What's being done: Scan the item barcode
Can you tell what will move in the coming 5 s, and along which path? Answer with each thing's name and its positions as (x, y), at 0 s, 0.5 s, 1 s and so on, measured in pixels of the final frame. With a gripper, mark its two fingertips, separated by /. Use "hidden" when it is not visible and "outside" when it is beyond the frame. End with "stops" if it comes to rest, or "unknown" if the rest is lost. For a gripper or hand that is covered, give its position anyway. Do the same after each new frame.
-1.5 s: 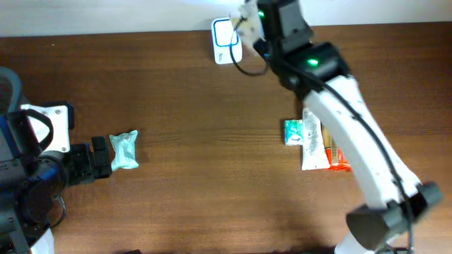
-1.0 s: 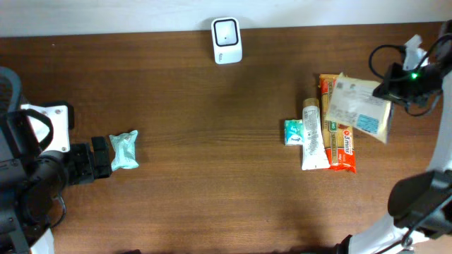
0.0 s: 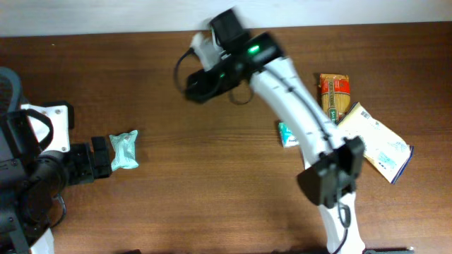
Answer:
teal wipes packet: (124, 150) (124, 150) (124, 150) (124, 150) (127, 154) (180, 138) (181, 139) (181, 141) stops
robot's right gripper: (183, 95)/(204, 85) (124, 157)/(143, 133) (119, 151)/(130, 138) (133, 134)/(145, 119) (124, 158)/(138, 136) (197, 112)/(219, 96) (186, 117)/(186, 117) (184, 133)/(192, 129) (145, 158)/(159, 148) (208, 135)/(224, 130) (179, 130)/(179, 130)

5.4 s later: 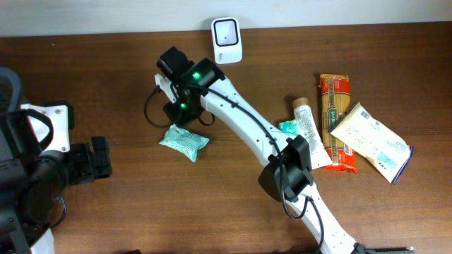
teal wipes packet: (184, 142) (184, 142) (184, 143) (183, 144) (216, 116) (278, 64) (258, 65) (237, 49) (232, 12) (236, 12) (262, 40)
robot's right gripper: (176, 120)/(178, 118) (197, 153)/(197, 153) (193, 128)/(213, 114) (186, 139)/(197, 132) (191, 139)/(191, 138) (292, 63)/(292, 63) (258, 70)/(258, 70) (251, 42)/(251, 41) outside (238, 12)/(238, 11) (251, 18)/(251, 18)

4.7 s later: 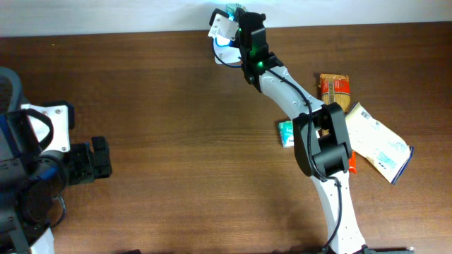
teal wipes packet: (235, 13) (279, 59) (324, 104) (333, 114) stops
robot's left gripper: (57, 153)/(107, 146) (56, 153)/(107, 146) (56, 153)/(107, 146) (56, 153)/(107, 146) (56, 153)/(107, 146) (56, 153)/(107, 146) (56, 153)/(107, 146) (73, 116)/(123, 120) (117, 158)/(157, 163) stops
robot's right gripper: (238, 12)/(238, 12) (309, 65)/(309, 65) (331, 110)/(356, 116) (299, 102)/(339, 90) (324, 77)/(375, 60) (311, 154)/(350, 144) (309, 157)/(346, 147) stops

